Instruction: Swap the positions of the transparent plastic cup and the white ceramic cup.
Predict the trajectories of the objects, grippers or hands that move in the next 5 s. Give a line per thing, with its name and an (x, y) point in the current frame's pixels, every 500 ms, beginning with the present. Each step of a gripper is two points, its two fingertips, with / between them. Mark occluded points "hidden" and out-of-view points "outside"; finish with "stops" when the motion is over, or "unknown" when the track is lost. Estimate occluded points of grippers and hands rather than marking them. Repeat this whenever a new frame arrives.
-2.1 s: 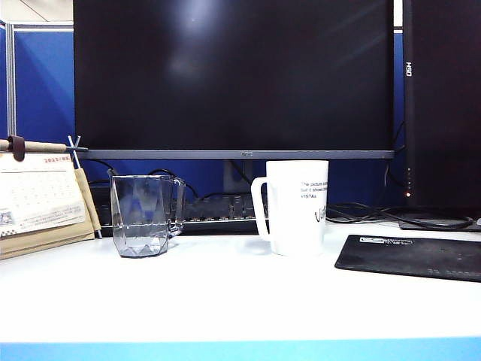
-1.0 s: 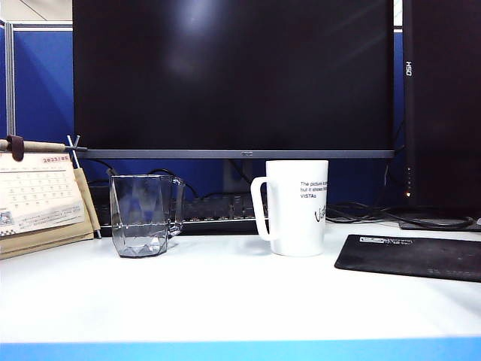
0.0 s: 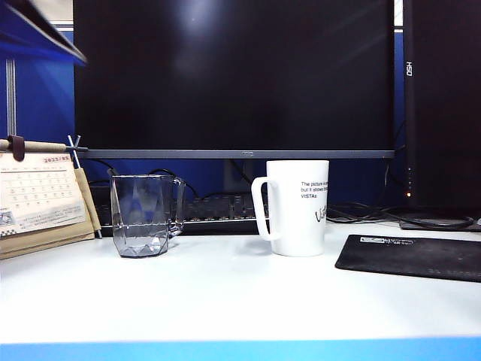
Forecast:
transparent plastic cup: (144, 215) (144, 215) (144, 215) (144, 215) (146, 214) (149, 214) (147, 214) (147, 214) (147, 214) (149, 207) (153, 191)
robot's left gripper: (65, 49)/(67, 47) (106, 141)/(107, 140) (109, 130)/(135, 108) (105, 170)/(135, 147) (106, 177)/(136, 154) (121, 188)/(149, 166) (110, 193)/(140, 173) (109, 177)/(138, 159) (109, 187)/(139, 170) (109, 203)/(140, 188) (121, 200)/(126, 198)

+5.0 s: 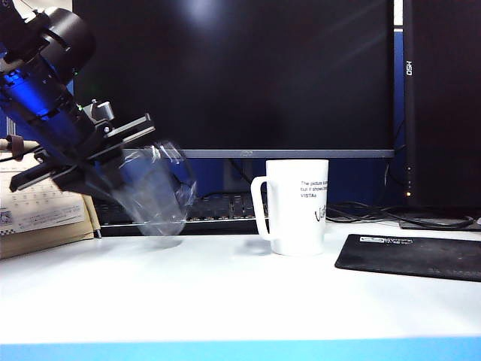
transparent plastic cup: (153, 191) (158, 202) (142, 160) (128, 151) (125, 141) (122, 132) (119, 135) (115, 140) (112, 145) (108, 150) (104, 153)
white ceramic cup: (294, 207) (294, 207) (294, 207) (294, 207) (294, 207) (294, 207) (295, 206) (298, 206) (301, 205) (303, 205) (301, 199)
robot's left gripper: (121, 201)/(127, 198) (127, 205)/(129, 204) (122, 137)/(124, 136) (94, 128)/(97, 127) (86, 123)/(89, 122) (82, 129)/(85, 128) (81, 133)/(84, 131) (75, 138)/(79, 137) (71, 142)/(74, 141) (68, 145)/(71, 144) (64, 149)/(67, 148)
robot's right gripper: outside outside/(459, 24) (387, 87)/(403, 131) (261, 164)/(284, 189) (253, 171)/(281, 186) (257, 182)/(286, 193) (242, 189)/(270, 198) (253, 198)/(282, 205) (257, 205)/(282, 210) (248, 201)/(268, 206) (254, 185)/(255, 186)

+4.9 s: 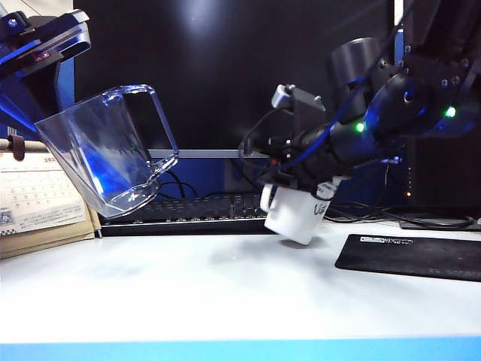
transparent plastic cup: (105, 152) (101, 156) (99, 155) (70, 104) (41, 54) (23, 18) (18, 7) (21, 3) (23, 1) (26, 0) hidden
white ceramic cup: (302, 199) (297, 199) (237, 202) (206, 203) (174, 204) (136, 207) (122, 208) (99, 211) (94, 214) stops
robot's left gripper: (65, 148)/(68, 147) (61, 152)/(64, 151) (60, 152)/(63, 151) (51, 70)/(54, 68) outside outside outside outside outside outside outside
robot's right gripper: (256, 184)/(258, 184) (252, 186)/(253, 186) (196, 193)/(198, 193) (153, 186)/(154, 187) (120, 190)/(122, 191) (67, 192)/(69, 193) (52, 199)/(54, 200) (18, 201)/(21, 202) (21, 218)/(41, 224) (54, 240)/(77, 247) (90, 252)/(136, 264)

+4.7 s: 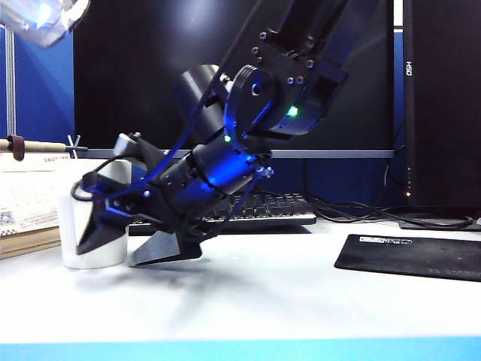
transparent plastic cup: (29, 0) hidden hidden (162, 11) (181, 30) (207, 42) (216, 71) (238, 81) (252, 127) (243, 164) (257, 177)
robot's left gripper: outside outside outside (120, 20)/(122, 17) (150, 58)/(151, 55) (166, 44)/(168, 43) (178, 81)/(180, 80) (201, 82)/(204, 81) (217, 133)/(219, 132) (211, 163)/(214, 162) (236, 170)/(238, 169)
robot's right gripper: (73, 253)/(119, 266) (149, 225)/(191, 234) (223, 105)/(260, 116) outside/(349, 12) outside/(387, 9) outside/(395, 2) outside/(407, 4) outside/(413, 6) outside/(413, 7) outside/(415, 12) outside/(416, 12)

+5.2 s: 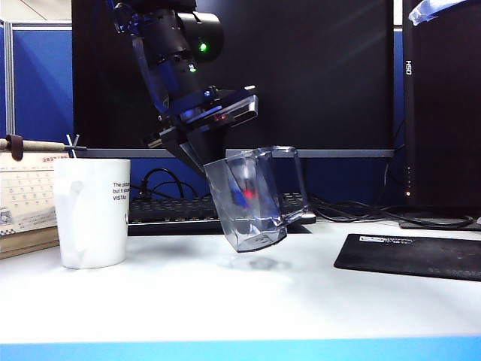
transparent plastic cup: (252, 198) (254, 202) (252, 213) (244, 222) (246, 221) (243, 219) stops
robot's left gripper: (224, 189)/(226, 188) (230, 183)/(233, 182) (223, 198)/(225, 197) (225, 193)/(236, 190) (221, 188)/(245, 184) (208, 185)/(232, 184) (224, 91)/(249, 85) outside outside outside outside
robot's right gripper: outside/(416, 12) outside/(416, 13) outside/(416, 13) outside/(426, 10) outside/(429, 3) outside/(436, 1) outside outside outside outside outside

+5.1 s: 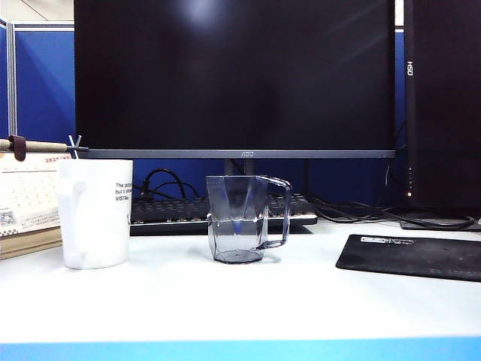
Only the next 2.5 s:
robot's right gripper: outside (455, 27)/(455, 27) outside outside outside outside

